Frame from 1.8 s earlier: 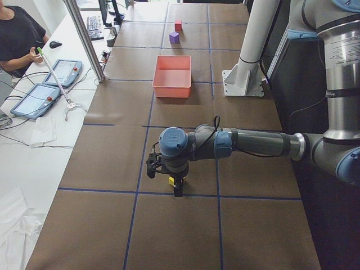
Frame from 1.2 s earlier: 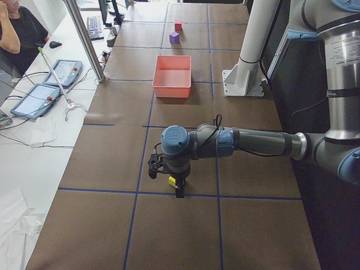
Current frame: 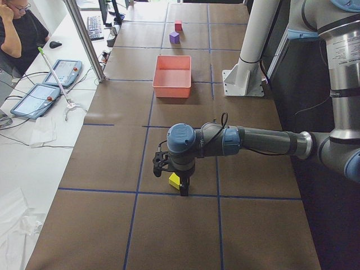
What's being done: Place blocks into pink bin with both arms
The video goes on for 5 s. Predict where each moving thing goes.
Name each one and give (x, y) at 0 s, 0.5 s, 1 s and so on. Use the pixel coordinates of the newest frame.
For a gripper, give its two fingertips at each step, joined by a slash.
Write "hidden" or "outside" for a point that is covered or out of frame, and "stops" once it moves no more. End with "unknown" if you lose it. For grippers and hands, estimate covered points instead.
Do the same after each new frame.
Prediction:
robot's left gripper: (186, 192)/(187, 171) (186, 192)/(187, 172) (186, 192)/(187, 171) (186, 191)/(187, 171) (186, 192)/(187, 171) (185, 190)/(187, 170) (185, 189)/(186, 169) (185, 189)/(186, 168) (185, 189)/(186, 168) (184, 188)/(186, 167) (180, 182)/(183, 163)
robot's right gripper: (194, 3)/outside (193, 9)/(190, 5) (185, 16)/(183, 12) (184, 20)/(183, 16) (183, 24)/(182, 19) (182, 26)/(182, 21) (181, 27)/(180, 22) (181, 29)/(180, 25) (179, 31)/(179, 28) stops

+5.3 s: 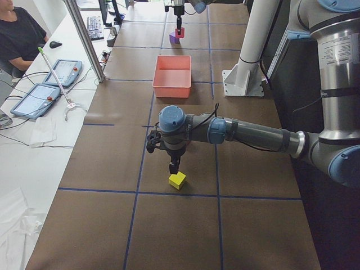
red block: (180, 33) (179, 43) (179, 54) (178, 61) (177, 66) (176, 69) stops
orange block: (183, 139) (183, 139) (183, 139) (183, 139) (183, 139) (183, 139) (183, 139) (183, 140) (184, 134) (187, 118) (189, 108)
robot's left gripper: (176, 171)/(180, 153) (173, 160)/(177, 143) (170, 146)/(176, 131) (171, 135)/(181, 124) (171, 135)/(182, 126) (176, 137)/(186, 128) (178, 141)/(188, 132) (180, 146)/(189, 137) (179, 145)/(188, 136) (185, 138)/(190, 131) (188, 102)/(190, 94)
robot's right gripper: (180, 37)/(181, 36) (178, 54)/(180, 51) (177, 63)/(180, 60) (179, 64)/(181, 60) (182, 56)/(184, 51) (184, 50)/(186, 46) (184, 50)/(186, 46) (184, 49)/(186, 45) (184, 47)/(186, 43) (183, 43)/(186, 39) (181, 35)/(184, 31)

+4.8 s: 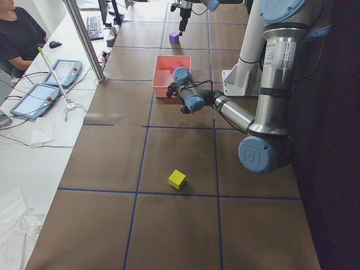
orange block: (189, 108) hidden hidden hidden hidden (171, 84) stops
robot's left gripper: (189, 115)/(192, 108) (183, 82)/(185, 73) (174, 78)/(175, 70) (172, 83)/(173, 74) (170, 83)/(172, 72) (171, 80)/(173, 69) (172, 80)/(173, 69) (172, 79)/(174, 68) (173, 78)/(175, 67) (174, 76)/(176, 64) (175, 71)/(177, 58)
robot's right gripper: (182, 38)/(185, 34) (180, 31)/(184, 26) (180, 27)/(182, 21) (178, 27)/(180, 21) (172, 30)/(176, 25) (174, 34)/(179, 29) (176, 38)/(181, 32) (174, 40)/(179, 34) (174, 41)/(179, 35) (174, 41)/(179, 35) (174, 43)/(178, 38)

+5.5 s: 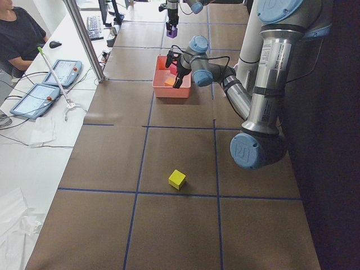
purple block: (172, 32) (181, 40) (186, 54) (187, 65) (186, 67) (184, 70) stops
robot's left gripper: (175, 88)/(178, 75) (171, 115)/(177, 103) (161, 148)/(171, 134) (160, 163)/(169, 148) (162, 168)/(171, 154) (167, 178)/(176, 164) (168, 185)/(179, 171) (172, 185)/(183, 172) (175, 187)/(185, 175) (166, 162)/(172, 154) (169, 100)/(173, 92)
robot's right gripper: (172, 37)/(176, 34) (182, 43)/(187, 40) (187, 62)/(192, 59) (186, 69)/(191, 65) (184, 69)/(189, 66) (180, 65)/(188, 61) (178, 57)/(186, 53) (178, 54)/(186, 51) (178, 47)/(186, 45) (176, 42)/(185, 40) (180, 38)/(187, 36)

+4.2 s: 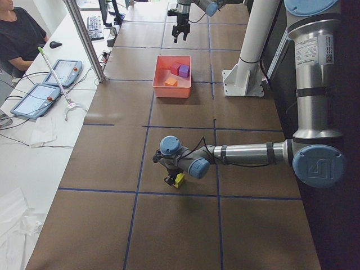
yellow block: (177, 178) hidden hidden hidden hidden hidden hidden hidden hidden (179, 87) (179, 87)
robot's left gripper: (174, 183)/(182, 174) (164, 142)/(169, 134) (174, 84)/(176, 75) (181, 74)/(182, 67) (182, 80)/(184, 71) (183, 81)/(186, 68) (180, 92)/(182, 78) (168, 117)/(174, 102) (152, 144)/(163, 129) (156, 172)/(165, 155) (168, 191)/(173, 171)
robot's right gripper: (177, 45)/(185, 42) (178, 40)/(186, 38) (180, 38)/(187, 35) (180, 37)/(187, 34) (180, 37)/(187, 34) (179, 35)/(186, 32) (179, 26)/(185, 22) (178, 19)/(182, 15) (179, 11)/(181, 7) (184, 4)/(185, 1) (189, 4)/outside

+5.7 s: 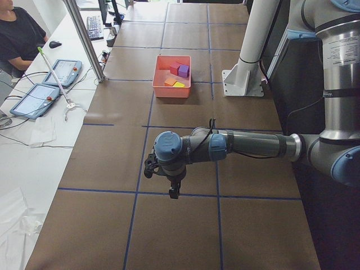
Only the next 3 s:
robot's left gripper: (178, 193)/(182, 172) (177, 191)/(182, 170) (181, 192)/(184, 171) (187, 189)/(190, 169) (189, 187)/(193, 167) stops

